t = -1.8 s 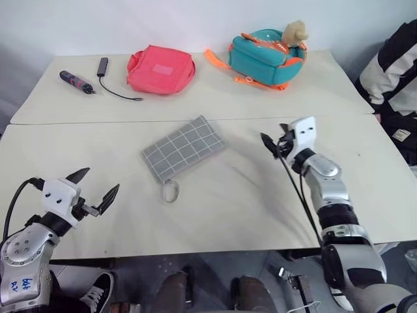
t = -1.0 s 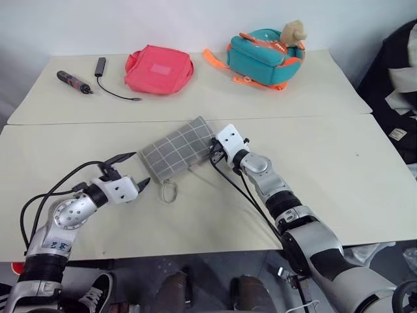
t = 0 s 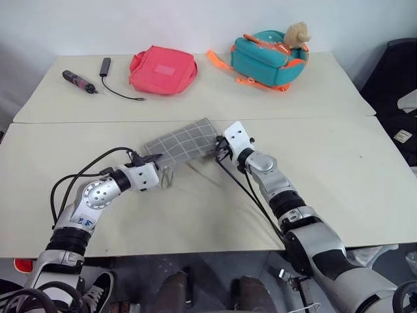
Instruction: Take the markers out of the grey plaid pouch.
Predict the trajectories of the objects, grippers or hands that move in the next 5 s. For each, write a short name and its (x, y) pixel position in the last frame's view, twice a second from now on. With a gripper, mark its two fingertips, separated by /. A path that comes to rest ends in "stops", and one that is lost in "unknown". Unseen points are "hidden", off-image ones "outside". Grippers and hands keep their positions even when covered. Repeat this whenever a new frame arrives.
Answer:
grey plaid pouch: (184, 145) (189, 146) (198, 148) (202, 148) (203, 147) (203, 146) (204, 146) (206, 146) (207, 146) (209, 147) (212, 149)
left gripper: (163, 155)/(163, 166) (170, 158)/(168, 162) (178, 160)/(177, 164) (182, 158)/(181, 163) (183, 156)/(182, 161) (183, 156)/(181, 161) (184, 156)/(182, 161) (185, 156)/(184, 160) (186, 155)/(185, 159) (185, 157)/(185, 161) (187, 159)/(186, 163)
right gripper: (212, 142)/(218, 135) (212, 165)/(221, 152) (194, 190)/(206, 177) (180, 193)/(190, 183) (179, 186)/(184, 181) (186, 186)/(190, 181) (186, 185)/(190, 181) (184, 184)/(187, 180) (183, 182)/(185, 179) (188, 184)/(196, 177) (182, 182)/(193, 173)

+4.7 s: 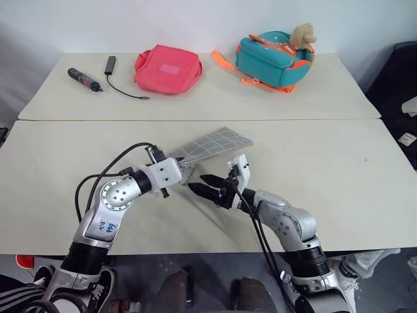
grey plaid pouch: (210, 147) (213, 150) (213, 152) (204, 158) (199, 158) (195, 155) (198, 152) (204, 154) (202, 161) stops
left gripper: (184, 157)/(184, 161) (189, 160)/(187, 164) (187, 161)/(186, 165) (179, 168)/(178, 171) (174, 170)/(173, 173) (171, 167)/(169, 170) (174, 161)/(173, 164) (179, 160)/(178, 164) (174, 171)/(173, 173) (171, 174)/(170, 176) (171, 170)/(169, 173)
right gripper: (188, 185)/(199, 176) (182, 180)/(190, 173) (194, 178)/(196, 176) (220, 176)/(221, 174) (234, 173)/(236, 170) (224, 176)/(230, 170) (202, 180)/(213, 171) (202, 175)/(209, 170) (234, 172)/(236, 170) (253, 169)/(255, 166) (251, 188)/(259, 173)

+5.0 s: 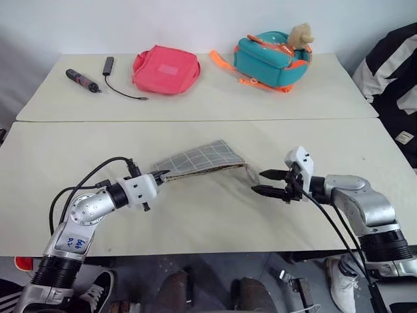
grey plaid pouch: (199, 161) (205, 161) (214, 161) (226, 162) (233, 172) (234, 173) (235, 170) (235, 169) (231, 163) (223, 155) (213, 149)
green highlighter: hidden hidden hidden hidden hidden hidden hidden hidden (235, 158) (253, 127) (292, 168)
left gripper: (171, 170)/(169, 173) (174, 168)/(174, 171) (180, 166)/(180, 169) (192, 168)/(194, 172) (204, 177)/(205, 181) (206, 181)/(208, 184) (209, 180)/(209, 183) (208, 179)/(210, 183) (204, 174)/(204, 176) (196, 170)/(197, 172) (192, 167)/(192, 170)
right gripper: (251, 188)/(259, 173) (239, 176)/(245, 166) (213, 167)/(216, 162) (202, 165)/(203, 160) (216, 177)/(217, 167) (216, 179)/(218, 169) (214, 177)/(215, 170) (215, 176)/(216, 172) (222, 161)/(224, 152) (241, 127)/(247, 113) (275, 163)/(280, 152)

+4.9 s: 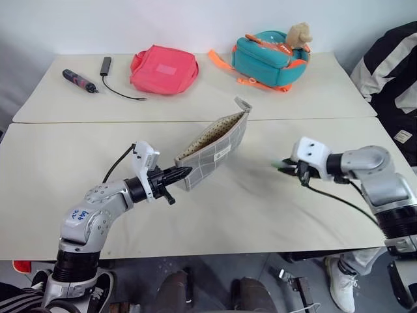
grey plaid pouch: (213, 149) (214, 150) (222, 155) (229, 156) (227, 157) (224, 159) (222, 156) (221, 153) (218, 156) (217, 159) (217, 155)
left gripper: (192, 167)/(192, 170) (193, 168)/(194, 170) (197, 169)/(198, 171) (203, 171)/(205, 173) (202, 172)/(204, 174) (201, 172)/(202, 175) (201, 170)/(202, 173) (200, 164)/(202, 168) (203, 170)/(205, 175) (204, 174)/(206, 179) (196, 165)/(198, 169)
right gripper: (278, 170)/(281, 161) (267, 138)/(274, 115) (239, 151)/(242, 139) (216, 161)/(217, 157) (213, 164)/(215, 155) (210, 166)/(213, 153) (208, 164)/(211, 149) (207, 159)/(210, 144) (202, 164)/(204, 152) (198, 167)/(200, 159) (201, 159)/(202, 154)

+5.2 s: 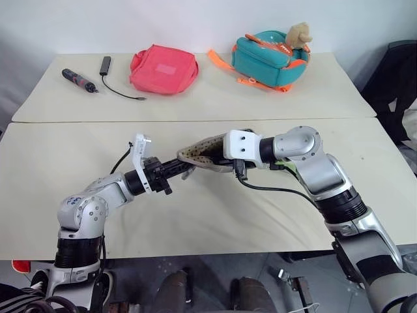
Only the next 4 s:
grey plaid pouch: (218, 153) (211, 151) (203, 142) (182, 130) (180, 127) (144, 127) (110, 133) (109, 141) (108, 142)
black marker with red cap: hidden (211, 143) (202, 96) (259, 181) stops
left gripper: (193, 161)/(195, 165) (187, 159)/(188, 162) (179, 155)/(180, 157) (160, 145)/(161, 148) (159, 142)/(160, 145) (131, 143)/(132, 146) (104, 151)/(110, 153) (105, 166)/(128, 167) (109, 171)/(134, 186)
right gripper: (202, 156)/(203, 152) (198, 146)/(199, 139) (198, 102)/(200, 89) (250, 183)/(251, 173) (241, 187)/(247, 161) (229, 170)/(238, 142) (221, 160)/(234, 134) (234, 157)/(247, 133) (274, 150)/(293, 132)

